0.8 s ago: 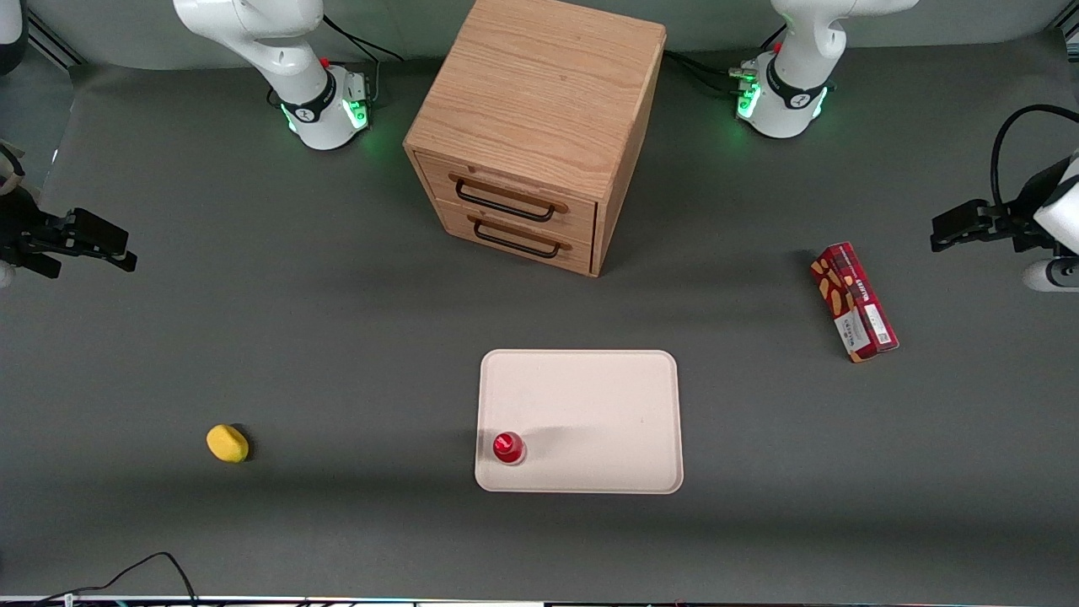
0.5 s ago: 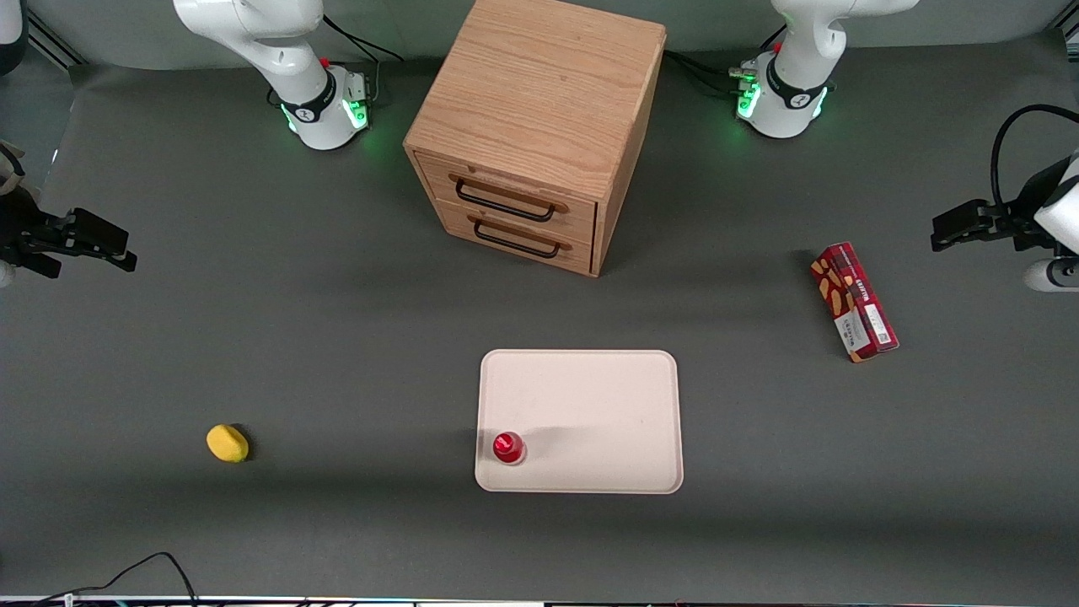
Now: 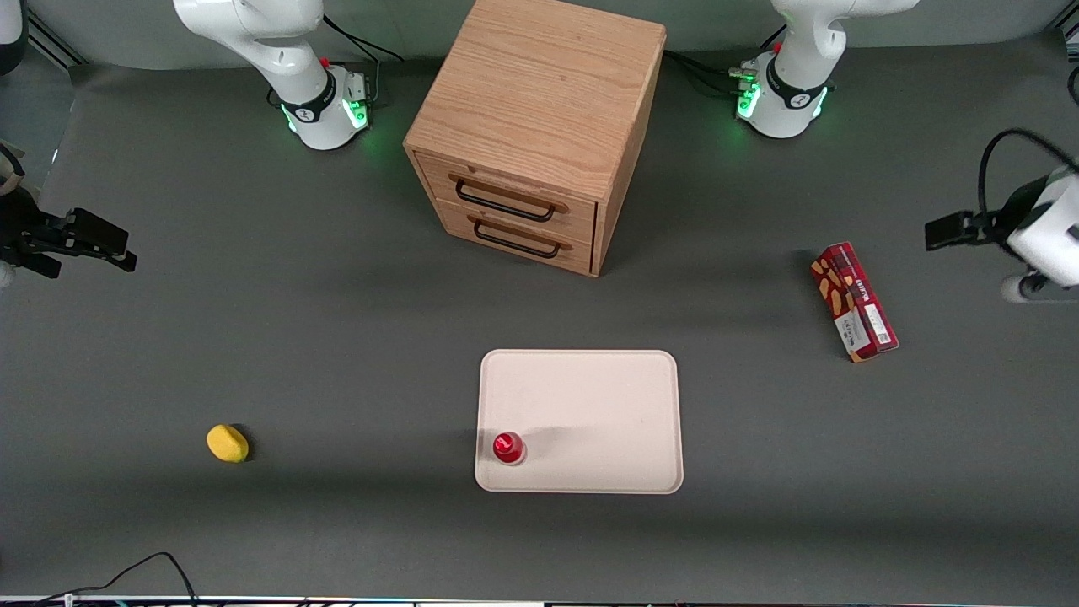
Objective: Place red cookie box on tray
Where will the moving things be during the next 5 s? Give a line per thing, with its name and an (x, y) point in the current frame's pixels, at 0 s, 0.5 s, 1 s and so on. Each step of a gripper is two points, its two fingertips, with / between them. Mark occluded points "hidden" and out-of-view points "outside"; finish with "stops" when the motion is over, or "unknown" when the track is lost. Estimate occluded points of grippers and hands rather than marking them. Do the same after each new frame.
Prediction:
red cookie box: (855, 302) (855, 302) (855, 302) (855, 302) (855, 303) (831, 306) (729, 330) (633, 361) (623, 394) (632, 410) (634, 415)
gripper: (930, 244)/(1004, 242) (892, 299)/(949, 294) (851, 306)/(898, 298) (838, 301)/(875, 293) (847, 302)/(858, 300) (830, 306)/(842, 304) (704, 308)/(717, 304) (622, 366)/(634, 362) (613, 395)/(624, 392) (628, 415)/(639, 412) (627, 417)/(638, 414)

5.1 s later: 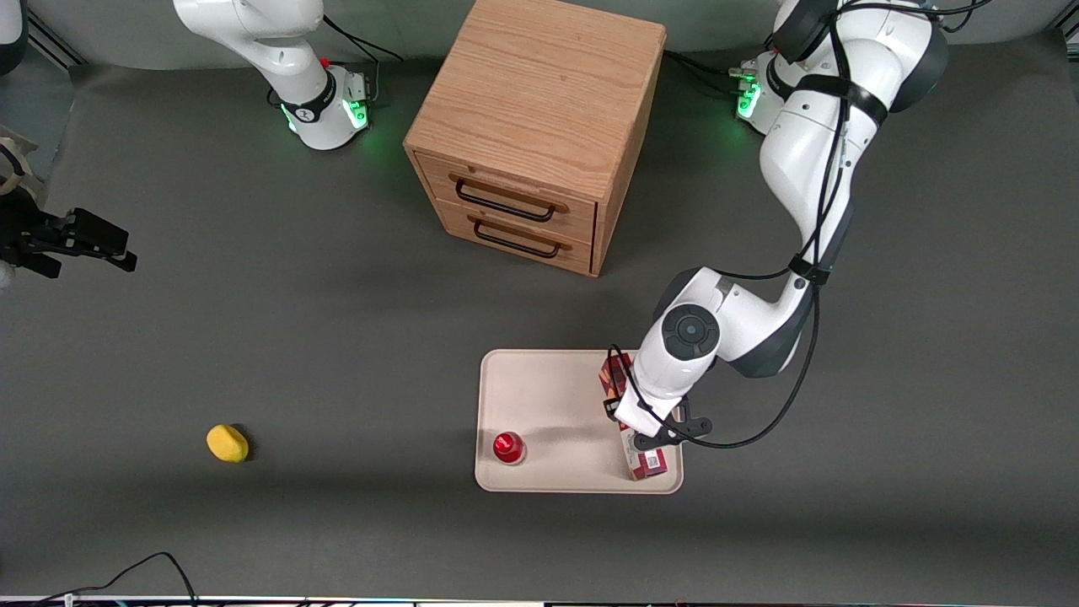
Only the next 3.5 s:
gripper: (627, 417)/(638, 414) (634, 422)/(650, 419) (624, 424)/(669, 414) (625, 407)/(672, 394) (639, 369)/(690, 352) (743, 297)/(808, 291) (885, 235)/(958, 237) (933, 226)/(1008, 229)

